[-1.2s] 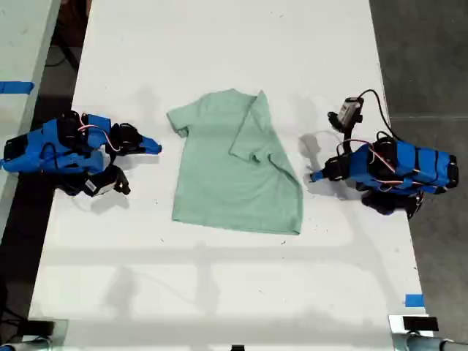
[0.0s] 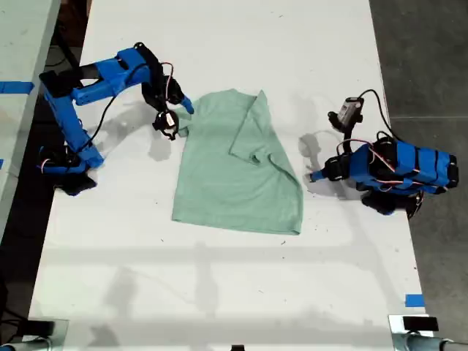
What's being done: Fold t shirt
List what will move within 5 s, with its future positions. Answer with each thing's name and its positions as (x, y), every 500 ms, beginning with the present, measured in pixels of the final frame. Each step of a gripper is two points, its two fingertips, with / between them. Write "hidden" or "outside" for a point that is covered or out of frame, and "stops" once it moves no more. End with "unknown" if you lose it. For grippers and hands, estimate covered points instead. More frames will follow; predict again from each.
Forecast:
light green t-shirt: (233, 167) (233, 167) (223, 165) (229, 169) (233, 172) stops
robot's left gripper: (171, 111)/(188, 110) (172, 123)/(186, 123) (176, 114)/(177, 114) (212, 117)/(213, 117) (227, 142)/(238, 144) (191, 101)/(202, 99) (147, 137)/(151, 133) (157, 162)/(160, 160) (160, 157)/(165, 153) stops

